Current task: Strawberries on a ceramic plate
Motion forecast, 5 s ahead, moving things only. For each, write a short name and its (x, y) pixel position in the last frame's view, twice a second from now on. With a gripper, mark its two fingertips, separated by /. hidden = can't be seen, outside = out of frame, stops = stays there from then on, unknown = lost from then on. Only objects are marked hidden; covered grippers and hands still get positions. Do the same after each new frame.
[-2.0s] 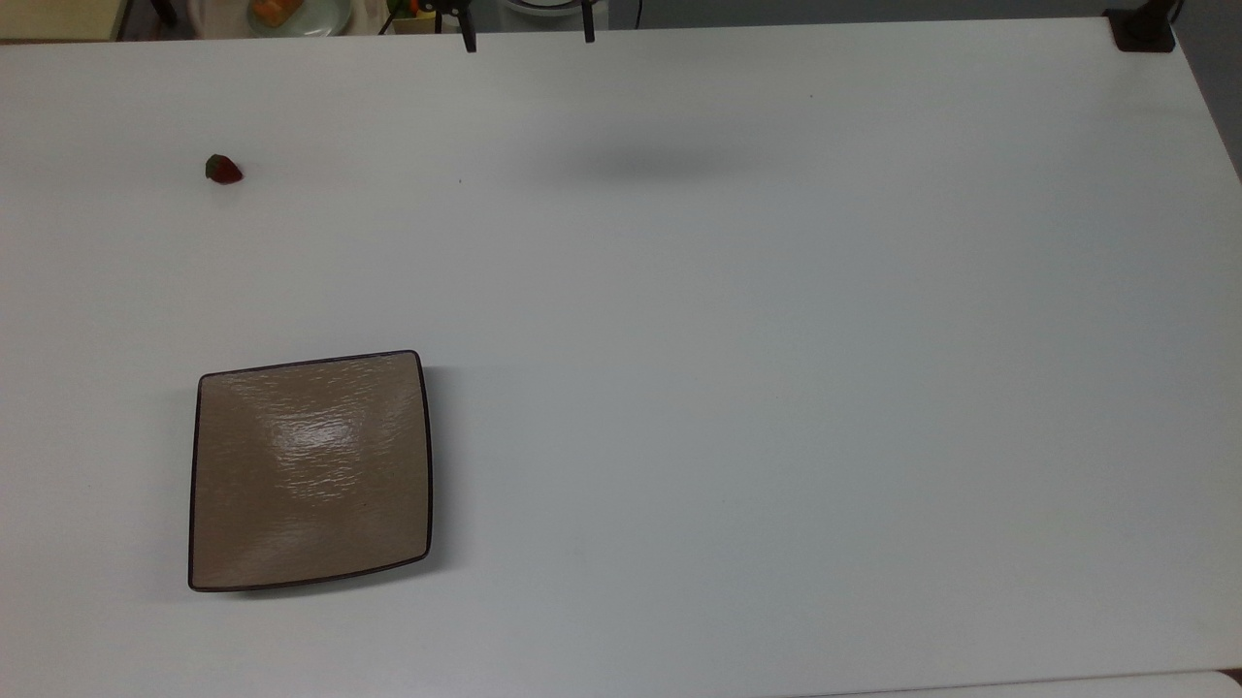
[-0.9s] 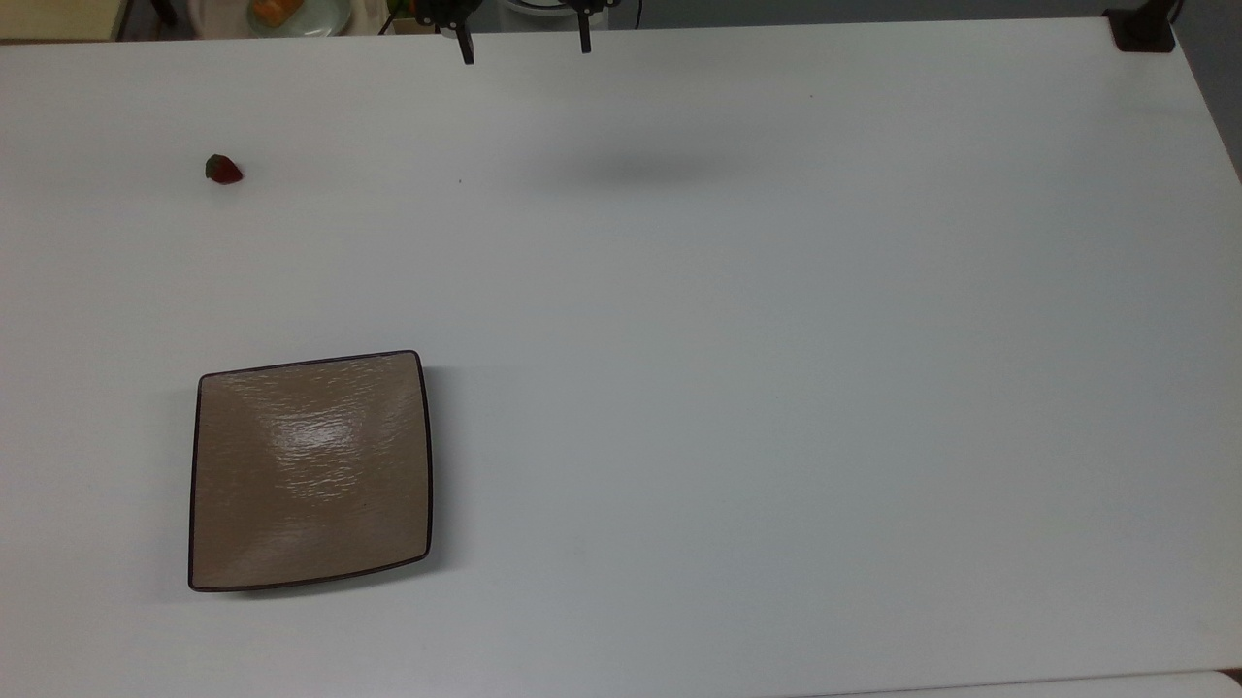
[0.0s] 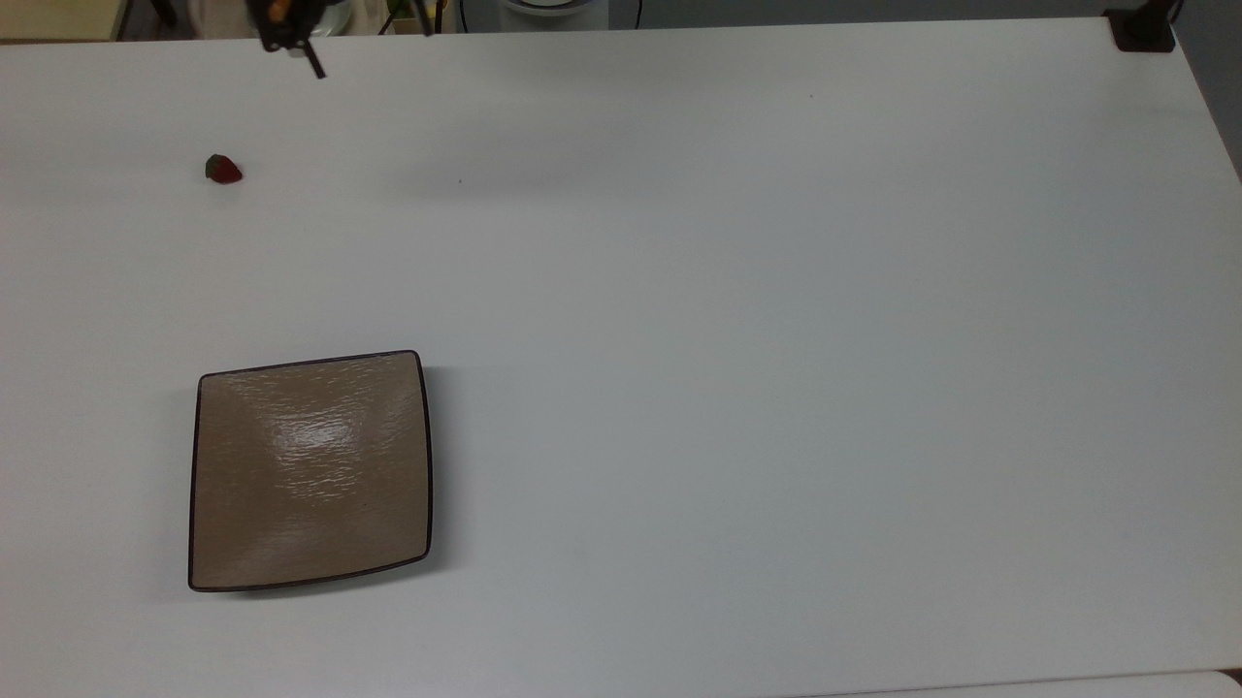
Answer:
gripper: (321, 71)/(417, 34) (236, 77)/(327, 40) (185, 103)/(270, 66) (155, 112)/(236, 74) (167, 129)/(242, 88) (169, 141)/(241, 101) (171, 177)/(241, 140) (178, 182)/(247, 145) (184, 182)/(243, 150) (190, 181)/(241, 154) (201, 177)/(232, 161)

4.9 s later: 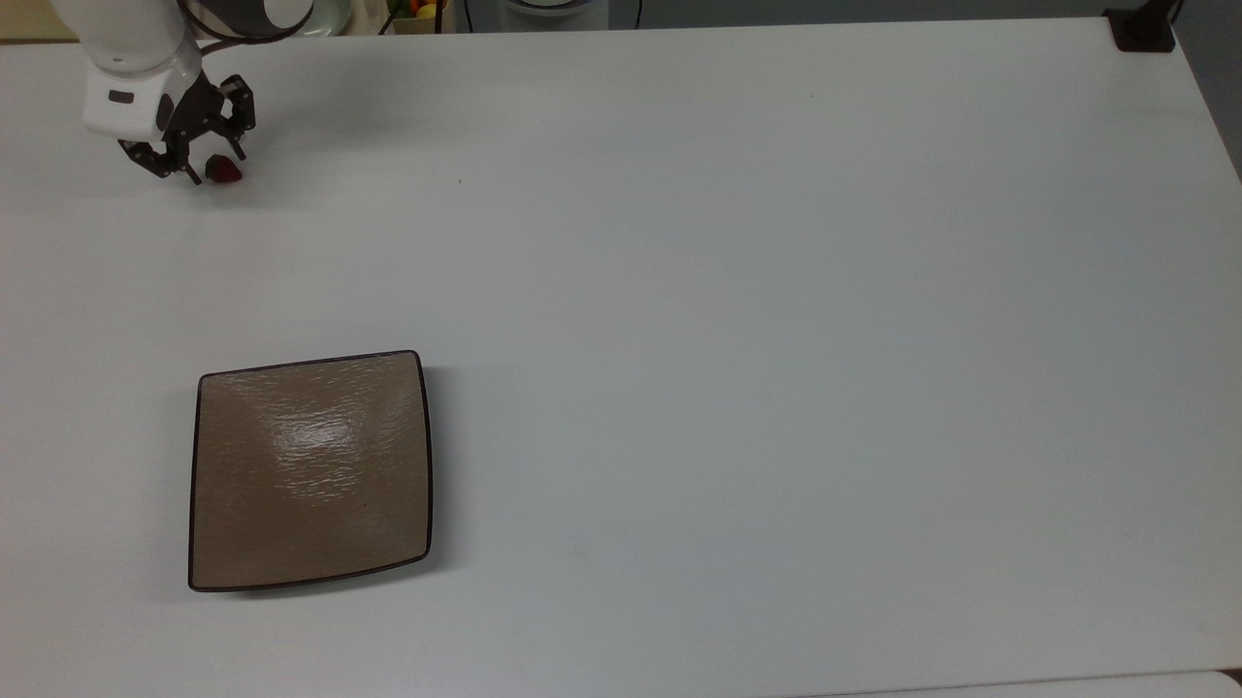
red strawberry: (223, 169) (223, 169) (194, 130) (165, 66) (202, 62) (246, 90) (231, 168) (223, 271) (238, 356) (276, 427) (298, 446)
gripper: (196, 179)/(237, 157) (205, 176)/(229, 163) (179, 141)/(205, 127) (144, 74)/(173, 58) (172, 61)/(205, 47) (226, 95)/(261, 85) (214, 165)/(252, 159) (205, 272)/(243, 269) (219, 355)/(257, 352) (256, 426)/(292, 424) (260, 437)/(318, 434)

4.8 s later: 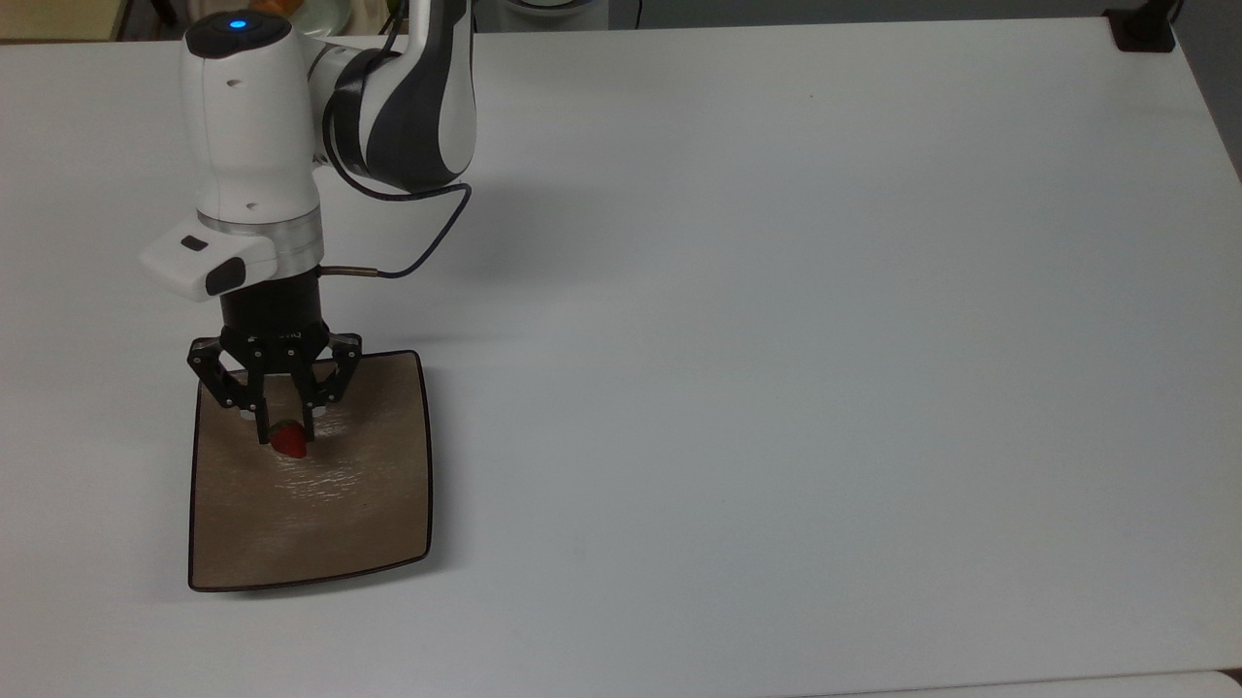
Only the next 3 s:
red strawberry: (289, 438) (314, 459) (326, 469) stops
gripper: (266, 437)/(305, 435) (239, 430)/(340, 425) (232, 402)/(338, 395) (249, 205)/(359, 192) (293, 66)/(400, 66) (374, 50)/(484, 53) (437, 56)/(548, 60)

